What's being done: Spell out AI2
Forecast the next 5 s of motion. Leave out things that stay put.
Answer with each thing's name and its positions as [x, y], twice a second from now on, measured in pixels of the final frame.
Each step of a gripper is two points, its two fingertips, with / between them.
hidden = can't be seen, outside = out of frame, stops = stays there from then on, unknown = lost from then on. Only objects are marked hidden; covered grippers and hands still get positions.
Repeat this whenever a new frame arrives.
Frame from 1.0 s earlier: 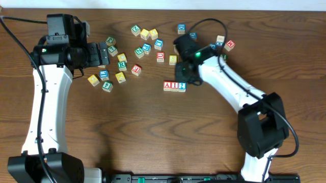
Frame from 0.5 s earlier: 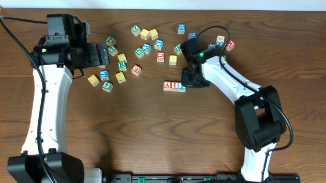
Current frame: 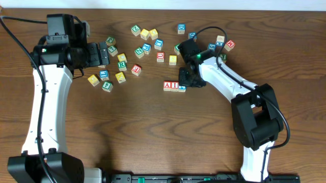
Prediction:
robot's right gripper: [187, 83]/[187, 83] [186, 82]/[186, 82] [184, 78]/[184, 78] [181, 72]/[187, 72] [205, 59]/[237, 56] [238, 63]/[277, 62] [254, 56]/[287, 59] [244, 96]/[273, 97] [238, 103]/[266, 104] stops

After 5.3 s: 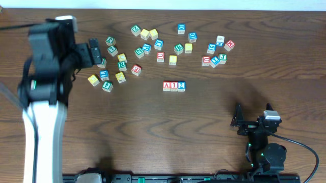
robot's left gripper: [64, 45]/[95, 43] [63, 90]/[94, 86] [73, 107]/[101, 103] stops

